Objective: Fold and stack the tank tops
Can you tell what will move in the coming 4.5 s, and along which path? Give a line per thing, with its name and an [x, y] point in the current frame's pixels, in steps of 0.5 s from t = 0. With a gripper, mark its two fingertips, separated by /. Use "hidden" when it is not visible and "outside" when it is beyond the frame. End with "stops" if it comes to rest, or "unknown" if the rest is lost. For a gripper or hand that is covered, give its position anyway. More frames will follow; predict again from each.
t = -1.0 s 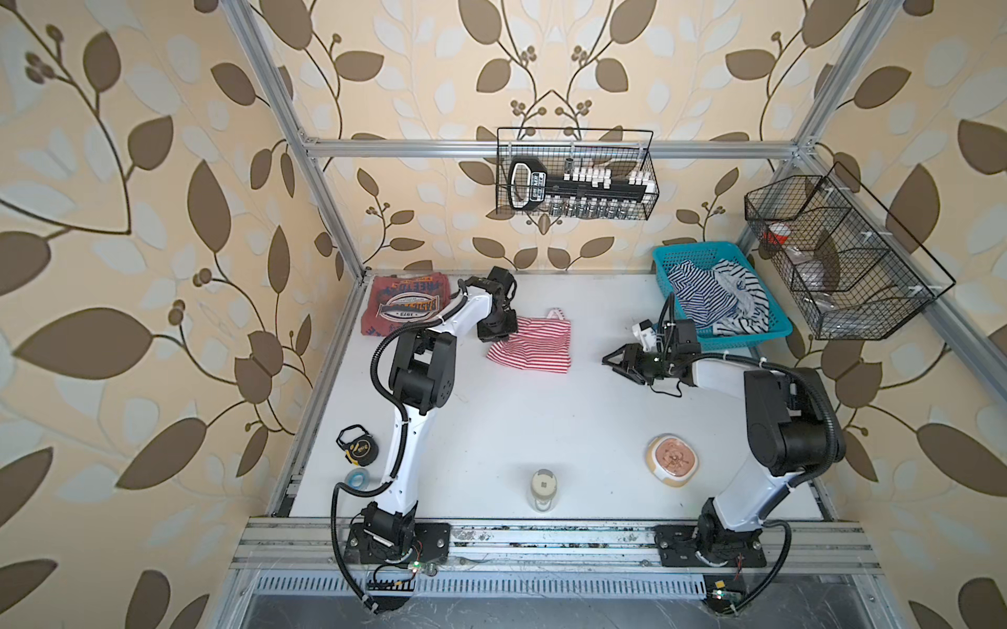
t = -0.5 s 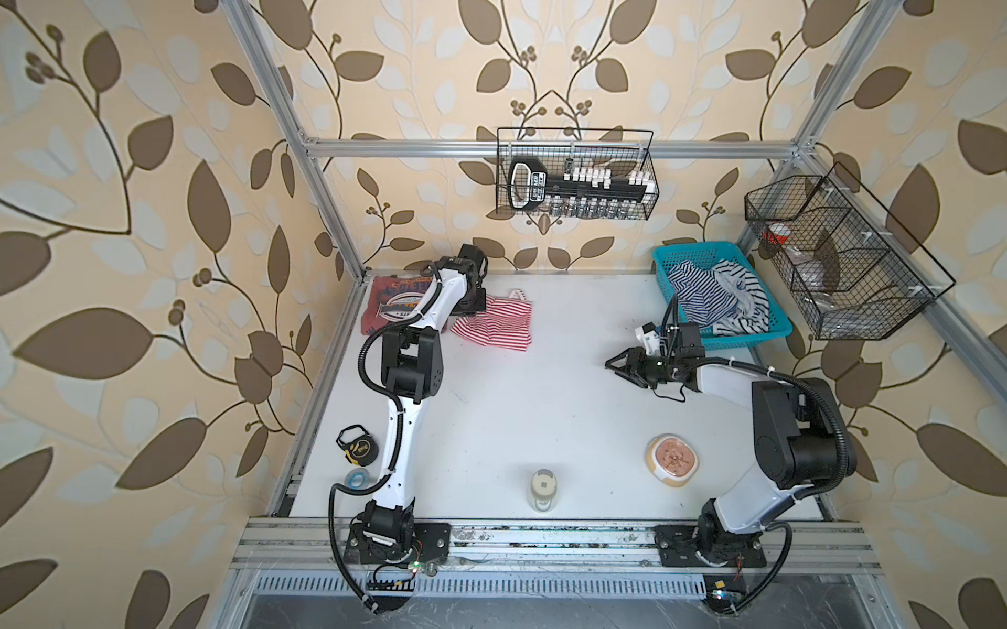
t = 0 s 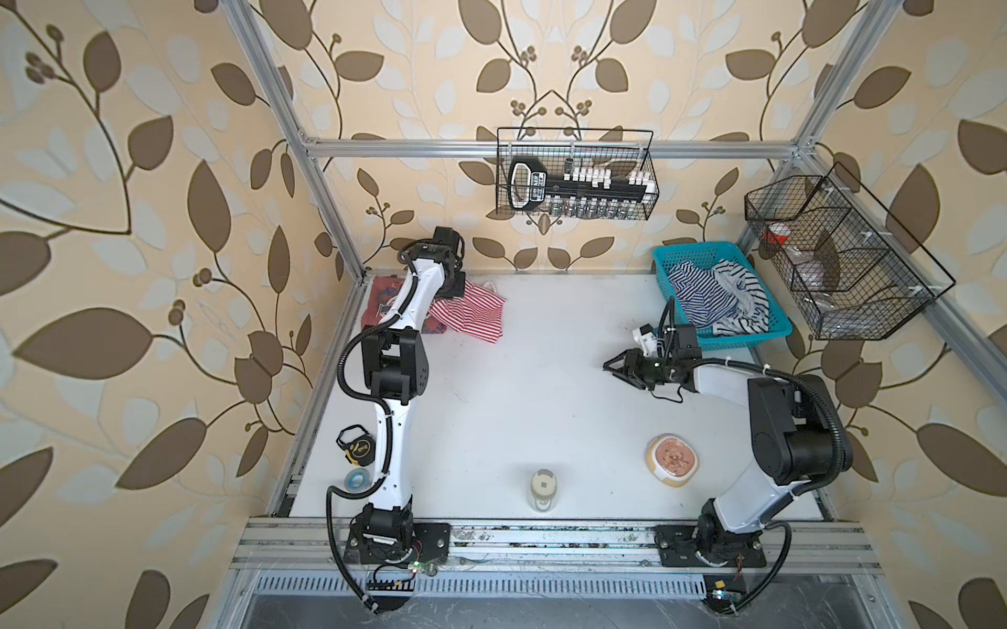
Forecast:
red and white striped tank top: [469, 311] [448, 307] [427, 303] [406, 299] stops
robot's left gripper: [446, 294]/[446, 294] [414, 281]/[414, 281] [393, 280]/[394, 280] [379, 288]/[380, 288] [381, 303]/[392, 300] [355, 281]/[389, 271] [370, 288]/[410, 278] [399, 372]/[437, 365] stops
robot's right gripper: [604, 366]/[613, 373] [603, 367]/[611, 373] [600, 368]/[608, 375] [596, 376]/[605, 382] [593, 378]/[603, 385] [598, 369]/[608, 376] [643, 337]/[674, 342] [657, 384]/[695, 387] [656, 369]/[694, 369] [656, 368]/[694, 369]

